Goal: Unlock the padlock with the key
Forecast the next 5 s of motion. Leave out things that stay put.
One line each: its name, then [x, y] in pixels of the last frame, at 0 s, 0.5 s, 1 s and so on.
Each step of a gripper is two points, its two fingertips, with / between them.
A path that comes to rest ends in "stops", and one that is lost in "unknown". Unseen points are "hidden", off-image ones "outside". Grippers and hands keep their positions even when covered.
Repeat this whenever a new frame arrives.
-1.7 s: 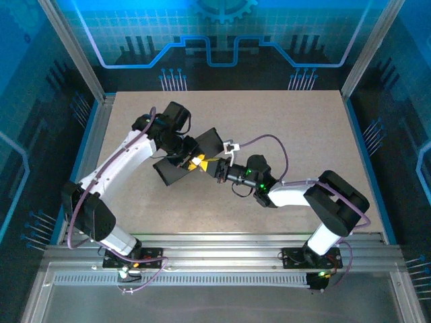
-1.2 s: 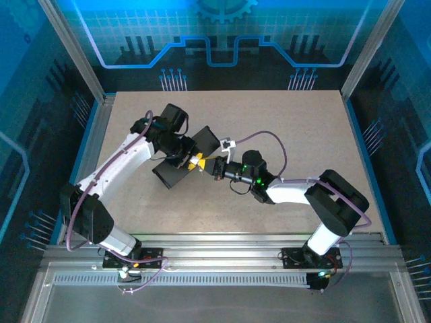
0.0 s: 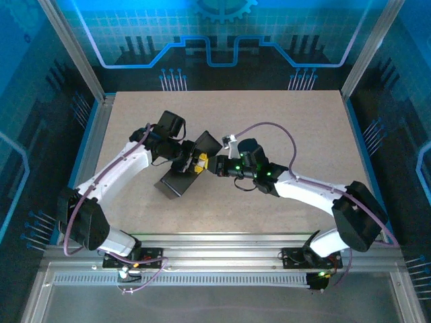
robot's right gripper: [205, 163]/[207, 163] [208, 163]/[213, 163] [215, 156]/[220, 155] [238, 173]/[242, 168] [224, 170]/[226, 164] [213, 174]/[214, 168] [209, 172]/[209, 167] [207, 172]/[208, 167] [205, 171]/[205, 167] [204, 167]/[204, 167] [205, 165]/[205, 165]

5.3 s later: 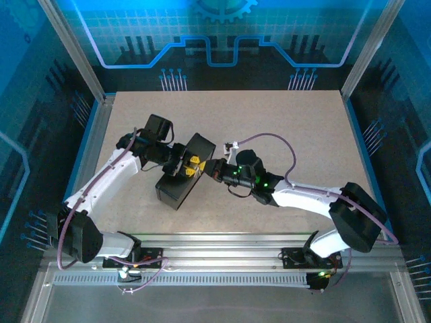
silver keys on a ring: [201, 169] [198, 173] [197, 174] [197, 174] [200, 160] [201, 162] [201, 162] [201, 162] [201, 162] hidden [203, 166]
robot's left gripper: [195, 170]/[198, 163] [194, 171]/[197, 166] [192, 172]/[195, 166] [192, 172]/[194, 167] [193, 170]/[194, 168] [191, 163]/[192, 163] [182, 142]/[189, 137] [159, 156]/[171, 151] [159, 172]/[170, 167] [160, 175]/[170, 172] [162, 176]/[171, 172]
robot's right gripper: [202, 166]/[202, 166] [211, 163]/[214, 166] [209, 166]/[213, 162] [212, 176]/[214, 166] [204, 174]/[204, 166] [211, 163]/[213, 156] [213, 162]/[214, 154] [203, 159]/[202, 147] [198, 163]/[194, 150] [193, 166]/[189, 155] [193, 161]/[193, 157]

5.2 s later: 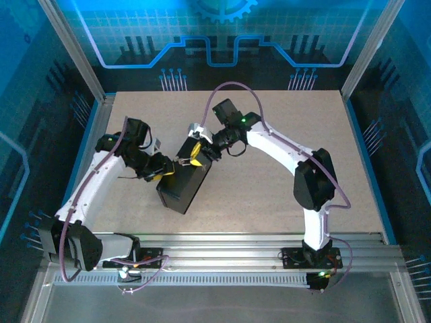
black tin box with Starry Night lid: [184, 174] [182, 166] [182, 162] stops
small blue padlock: [189, 161] [182, 155] [179, 150] [178, 145] [198, 135] [268, 140] [298, 156] hidden [297, 157] stops
silver keys on a ring: [203, 166] [197, 159] hidden [191, 153] [206, 146] hidden [300, 164] hidden [300, 164] stops
robot's left gripper: [163, 176]/[172, 172] [170, 175]/[177, 171] [179, 173]/[184, 170] [176, 169]/[181, 165] [162, 161]/[170, 154] [155, 162]/[164, 155] [153, 163]/[162, 156] [150, 163]/[160, 156] [135, 165]/[148, 156] stops
robot's right gripper: [193, 161]/[193, 157] [190, 152]/[192, 151] [179, 150]/[183, 150] [179, 144]/[183, 144] [193, 128]/[196, 129] [273, 132]/[277, 134] [301, 151]/[307, 156] [271, 128]/[292, 133] [198, 163]/[216, 148] [179, 175]/[196, 156] [182, 172]/[200, 153]

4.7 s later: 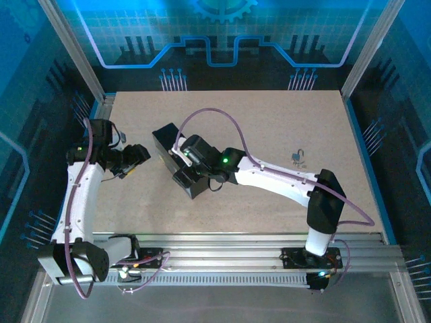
black tin box with Starry Night lid: [181, 161] [182, 160] [186, 158] [203, 149] [213, 145] [217, 144] [222, 143] stops
robot's left gripper: [135, 167]/[147, 158] [135, 167]/[147, 159] [135, 167]/[147, 159] [154, 167]/[166, 161] [176, 149]/[188, 143] [186, 149]/[197, 142] [190, 146]/[200, 140] [195, 144]/[205, 138] [186, 146]/[205, 136] [125, 163]/[147, 153] [135, 157]/[158, 154]
robot's right gripper: [179, 175]/[197, 155] [183, 172]/[202, 153] [188, 175]/[204, 162] [212, 156]/[226, 159] [221, 153]/[233, 159] [222, 153]/[235, 160] [230, 150]/[246, 155] [235, 150]/[250, 156] [236, 151]/[252, 156] [287, 155]/[310, 159] [291, 157]/[314, 161]

